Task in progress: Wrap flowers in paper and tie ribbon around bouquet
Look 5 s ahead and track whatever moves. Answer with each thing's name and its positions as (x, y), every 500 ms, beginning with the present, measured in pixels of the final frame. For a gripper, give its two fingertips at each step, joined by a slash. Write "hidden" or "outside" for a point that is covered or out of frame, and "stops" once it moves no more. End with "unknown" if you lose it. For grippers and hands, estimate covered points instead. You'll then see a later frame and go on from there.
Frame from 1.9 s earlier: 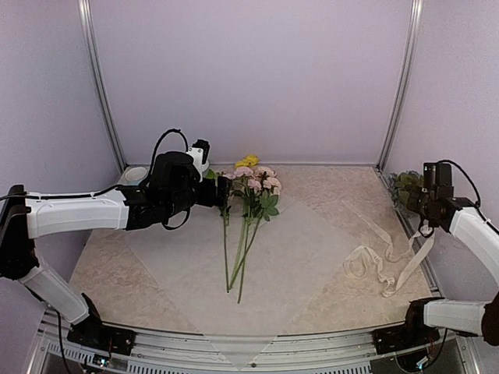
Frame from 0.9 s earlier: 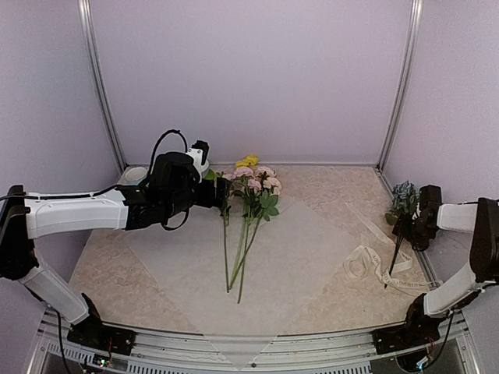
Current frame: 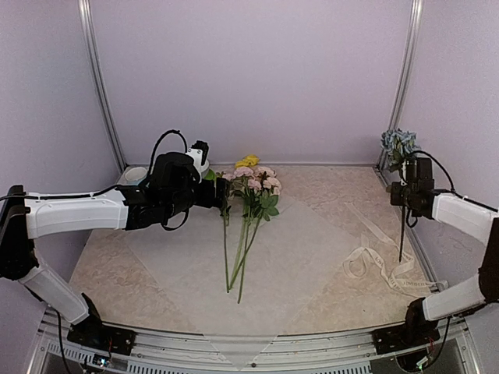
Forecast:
blue hydrangea bunch: (400, 171) (350, 140) (264, 173) (233, 193) (225, 197) (209, 208) (200, 216) (202, 215) (204, 215) (208, 215) (212, 216)
robot's left gripper: (197, 179)/(229, 184) (198, 180)/(229, 185) (194, 190)/(226, 195) (191, 198)/(221, 203) (189, 215)/(218, 222) (189, 218)/(217, 226) (183, 212)/(211, 215) (185, 217)/(207, 216) (200, 214)/(206, 214) (215, 200)/(220, 201) (206, 211)/(228, 216)
robot's right gripper: (403, 191)/(404, 191) (361, 133)/(361, 133) (246, 188)/(246, 188) (228, 205)/(234, 209) (243, 185)/(254, 188) (315, 202)/(342, 203) (325, 242)/(348, 237) (327, 242)/(350, 237) (329, 241)/(352, 235) (330, 240)/(353, 234) (338, 238)/(361, 230)

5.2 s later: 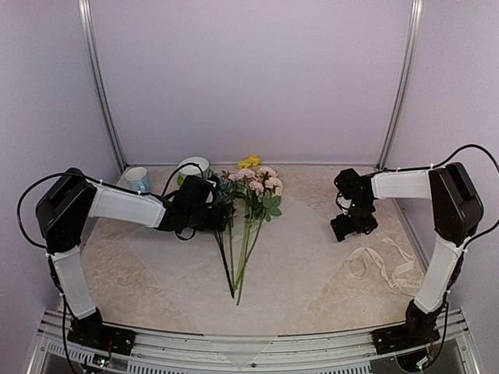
pink flower bunch: (258, 213) (258, 213) (258, 213) (261, 213) (265, 214) (269, 214) stops
yellow flower: (247, 206) (247, 206) (247, 206) (250, 207) (254, 207) (258, 208) stops
small pink flower stem: (229, 218) (229, 218) (229, 218) (232, 219) (238, 220) (242, 221) stops
white wrapping paper: (242, 257) (242, 257) (242, 257) (245, 258) (250, 259) (254, 259) (254, 259) (254, 259) (254, 259) (254, 256) (254, 251)
robot's left gripper: (202, 210)/(229, 217) (194, 191)/(223, 199) (150, 206)/(178, 203) (148, 221)/(174, 215) (151, 225)/(178, 220) (165, 215)/(193, 217) (236, 282)/(237, 310) (243, 336)/(232, 362) (249, 334)/(241, 352) (253, 325)/(253, 326) (247, 297)/(247, 297)
robot's right gripper: (339, 239)/(363, 231) (333, 240)/(357, 234) (338, 240)/(346, 238) (341, 238)/(341, 238) (354, 236)/(354, 236) (328, 225)/(353, 215) (274, 260)/(289, 246) (271, 276)/(284, 261) (272, 281)/(285, 266) (269, 284)/(282, 269) (272, 262)/(282, 249)

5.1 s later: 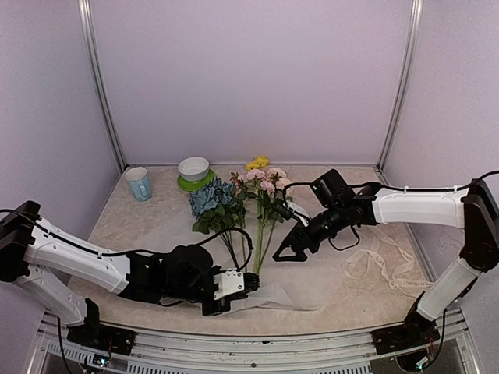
robot's left gripper: (245, 295)/(245, 295) (239, 283)/(239, 283) (238, 279)/(239, 285) (231, 276)/(237, 310) (232, 307)/(233, 321) (235, 303)/(236, 315) (237, 297)/(237, 298) (235, 292)/(235, 293) (238, 291)/(238, 291) (233, 296)/(233, 296) (230, 291)/(233, 299)
robot's right gripper: (274, 259)/(283, 246) (279, 281)/(282, 269) (276, 289)/(276, 289) (277, 291)/(277, 291) (279, 291)/(279, 291) (282, 291)/(282, 291) (276, 283)/(276, 283) (283, 304)/(284, 303) (289, 308)/(289, 308) (291, 305)/(293, 304) (290, 299)/(290, 299)

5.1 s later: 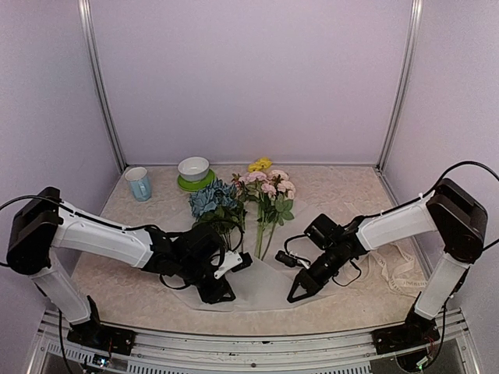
robot's left gripper: (228, 288)/(234, 299) (258, 280)/(261, 292) (244, 300)/(246, 305) (233, 307)/(235, 310) (213, 315)/(216, 317) (187, 307)/(189, 310) (239, 293)/(242, 296) (234, 301)/(237, 304) stops
robot's right gripper: (290, 300)/(290, 300) (289, 301)/(290, 301) (290, 300)/(290, 300) (290, 298)/(291, 298) (291, 299)/(291, 299) (293, 299)/(293, 298) (293, 295)/(296, 294) (307, 265)/(310, 263) (287, 300)/(287, 299) (314, 296)/(314, 296) (333, 275)/(334, 275)

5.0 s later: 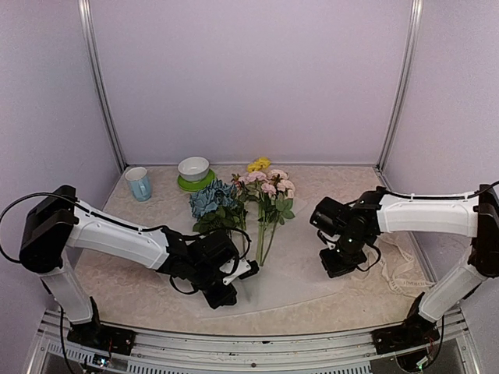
robot's left gripper: (232, 301)/(234, 303) (229, 296)/(232, 300) (234, 284)/(237, 288) (239, 278)/(242, 282) (250, 275)/(255, 280) (227, 282)/(232, 287) (212, 290)/(217, 294) (229, 284)/(235, 288) (266, 272)/(270, 277) stops
robot's right gripper: (333, 275)/(334, 275) (280, 288)/(281, 288) (276, 266)/(287, 262) (280, 270)/(280, 270) (282, 271)/(282, 271) (285, 268)/(285, 268) (284, 265)/(284, 265) (284, 267)/(284, 267) (282, 266)/(282, 266) (291, 250)/(308, 247) (320, 286)/(346, 285)

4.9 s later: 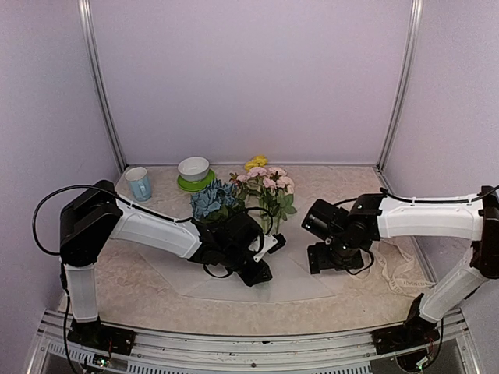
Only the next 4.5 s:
white wrapping paper: (256, 244) (256, 244) (256, 244) (253, 242) (250, 240) (241, 235) (249, 235) (257, 239) (258, 239) (253, 238)
robot's left gripper: (266, 275)/(270, 279) (267, 274)/(271, 279) (267, 274)/(271, 279) (267, 274)/(271, 278) (265, 270)/(269, 274) (268, 266)/(271, 270) (270, 262)/(273, 264) stops
robot's right gripper: (313, 267)/(343, 264) (317, 293)/(340, 298) (319, 293)/(331, 297) (328, 289)/(329, 289) (313, 262)/(313, 262) (273, 258)/(275, 258) (293, 282)/(318, 283) (307, 280)/(326, 289) (312, 272)/(321, 276) (291, 250)/(306, 253)

